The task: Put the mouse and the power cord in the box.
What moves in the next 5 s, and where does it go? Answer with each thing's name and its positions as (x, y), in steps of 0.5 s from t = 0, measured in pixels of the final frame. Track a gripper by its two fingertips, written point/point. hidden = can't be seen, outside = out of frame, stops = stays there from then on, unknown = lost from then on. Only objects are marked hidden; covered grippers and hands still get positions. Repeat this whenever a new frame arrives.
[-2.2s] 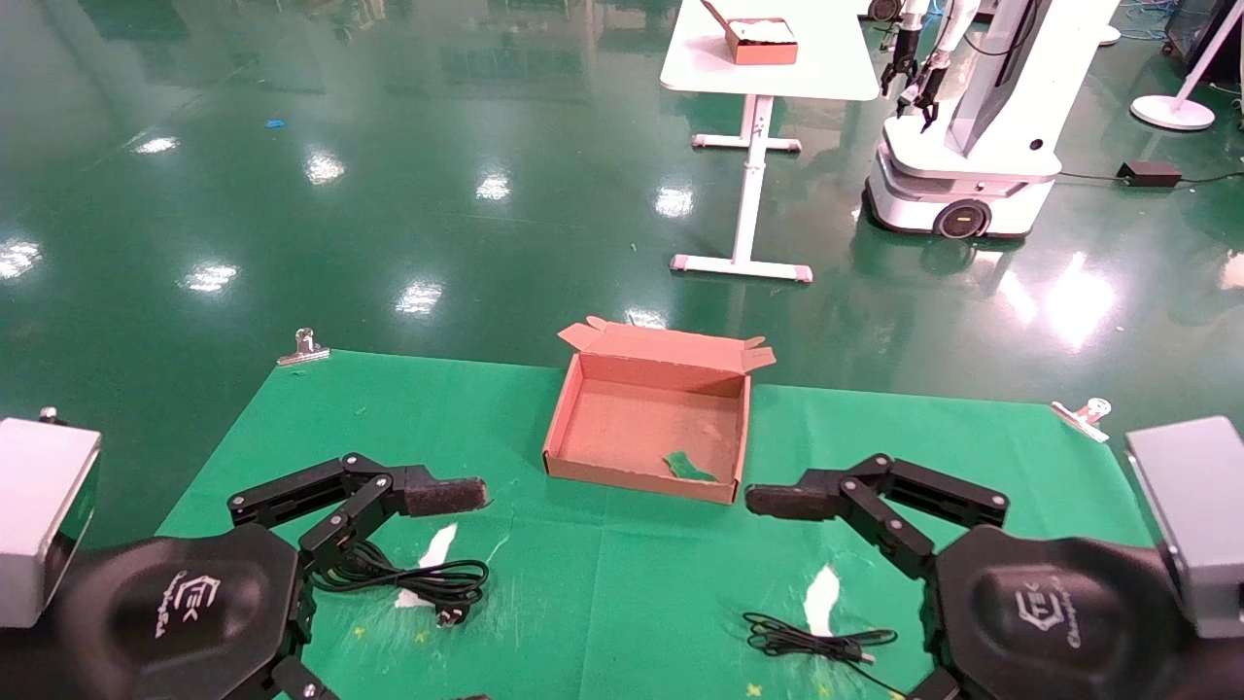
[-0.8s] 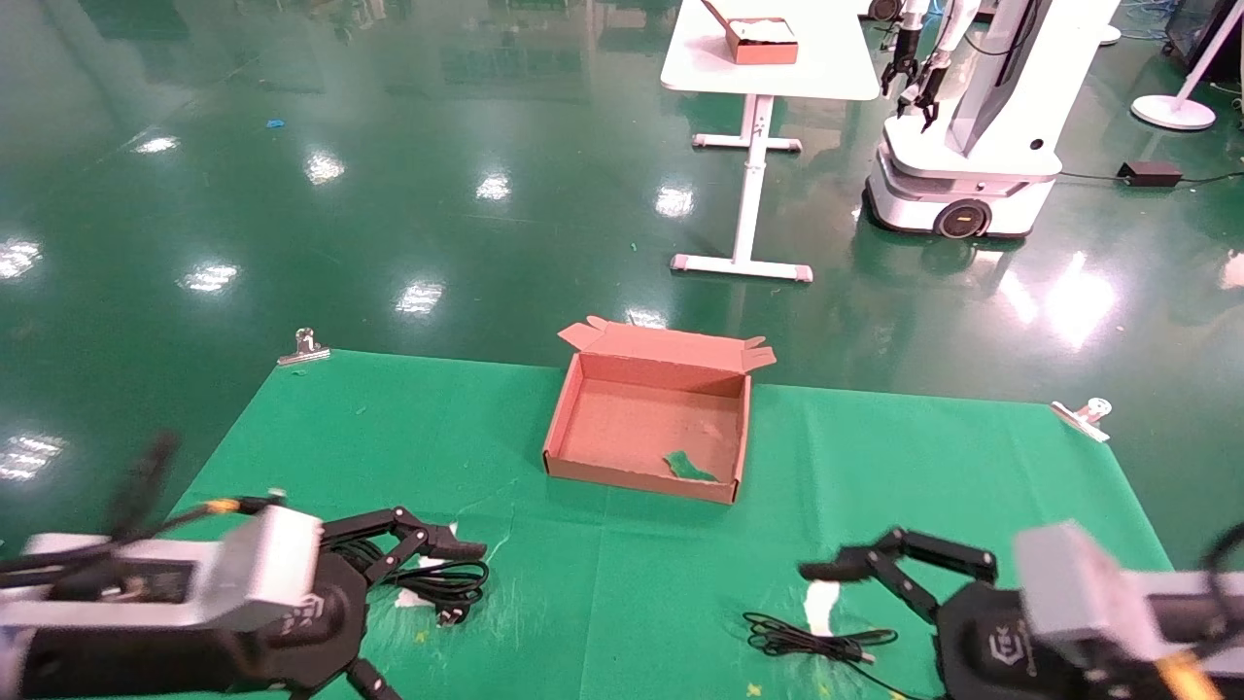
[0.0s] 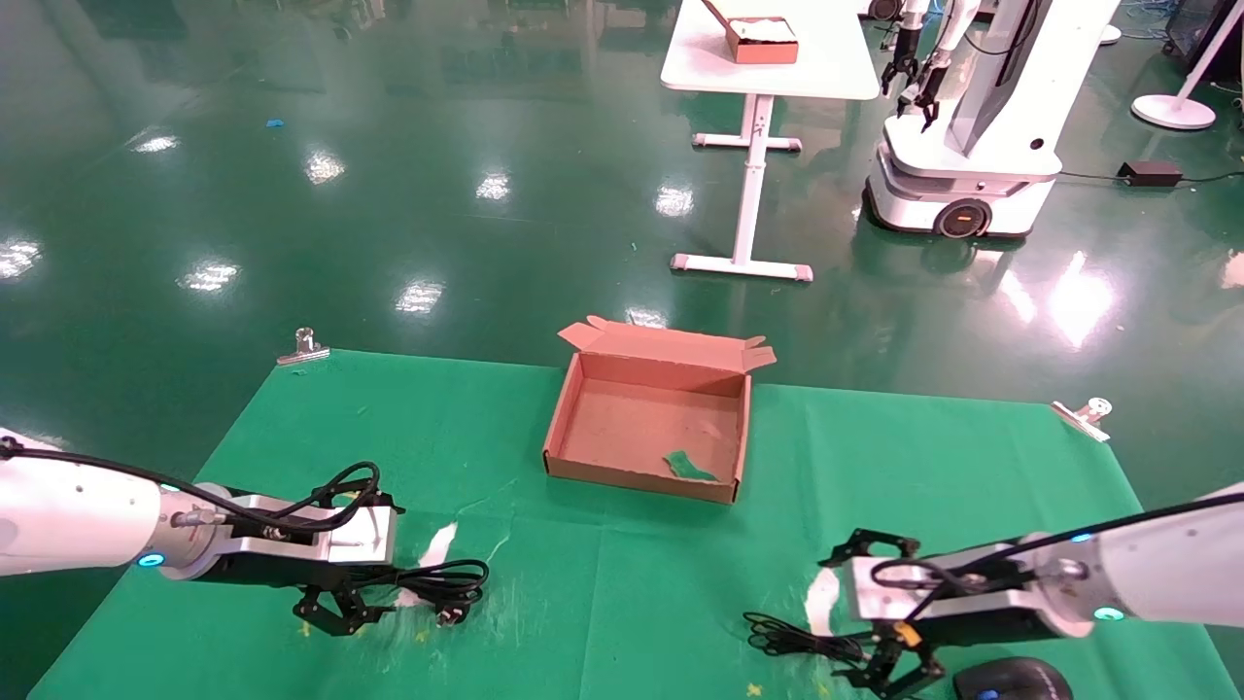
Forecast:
black bundled power cord: (404, 579) (404, 579) (404, 579) (404, 579) (404, 579) (410, 576) (416, 572) (443, 417) (469, 299) (488, 274) (534, 312)
black wired mouse: (1007, 684) (1007, 684) (1007, 684) (1007, 684) (1007, 684) (1005, 683) (1003, 681) (859, 479) (736, 363) (676, 449) (662, 455)
robot's left gripper: (396, 600)/(408, 524) (387, 605)/(400, 530) (380, 604)/(393, 530) (379, 599)/(392, 527) (385, 592)/(394, 538) (392, 577)/(396, 553) (395, 566)/(396, 558) (405, 461)/(403, 454) (483, 280)/(480, 274) (487, 276)/(484, 269) (534, 327)/(532, 320)
robot's right gripper: (833, 647)/(825, 564) (833, 655)/(822, 574) (846, 658)/(835, 577) (846, 654)/(835, 577) (839, 644)/(831, 589) (832, 628)/(829, 605) (835, 602)/(834, 594) (864, 440)/(865, 433) (718, 324)/(719, 317) (672, 393)/(674, 387) (704, 356)/(709, 343)

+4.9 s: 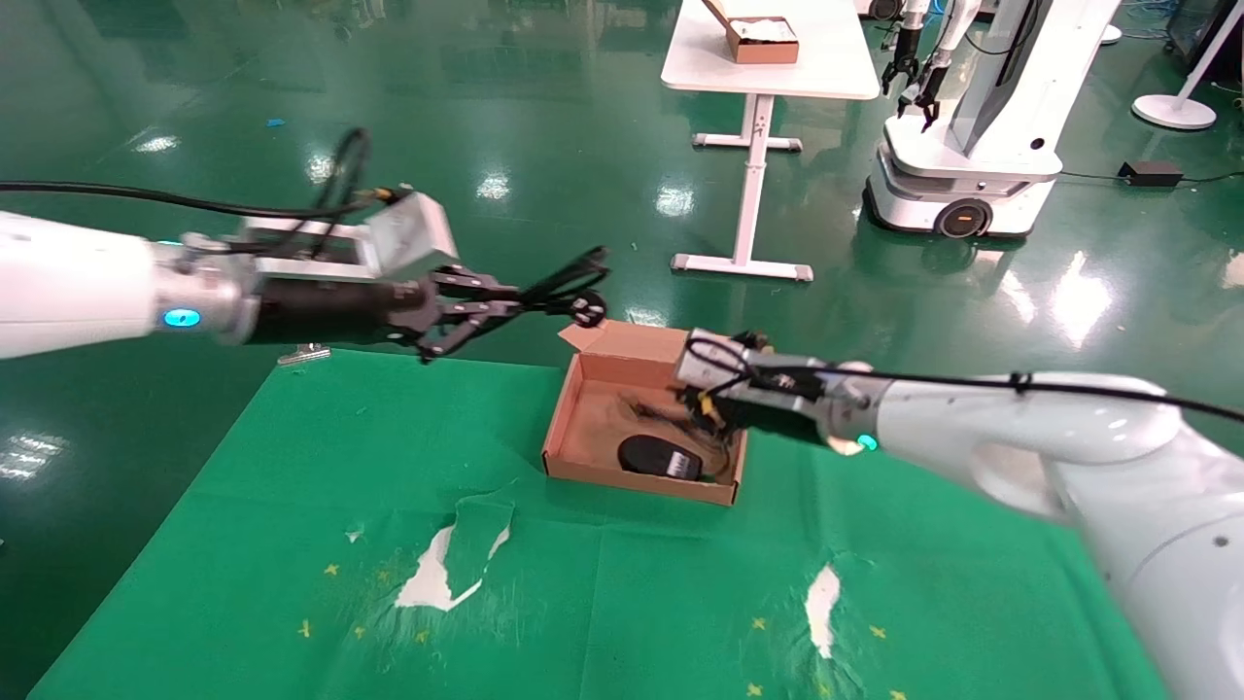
black bundled power cord: (517, 303) (642, 371) (677, 384) (685, 388) (671, 411) (659, 430) stops
robot's left gripper: (520, 322)/(518, 315) (624, 365)/(623, 358) (671, 393)/(671, 387) (664, 383)/(663, 375) (668, 419)/(665, 397) (666, 472)/(648, 418) (627, 512)/(597, 425) (543, 590)/(521, 463) outside/(461, 530) outside/(463, 526) (466, 698)/(466, 523)
robot's right gripper: (691, 367)/(696, 356) (808, 254)/(824, 216) (920, 213)/(953, 128) (956, 238)/(991, 135) (926, 258)/(962, 157) (862, 319)/(898, 219) (812, 404)/(844, 297) (774, 537)/(796, 406) (758, 692)/(765, 516) (759, 680)/(767, 508) (759, 669)/(769, 501)

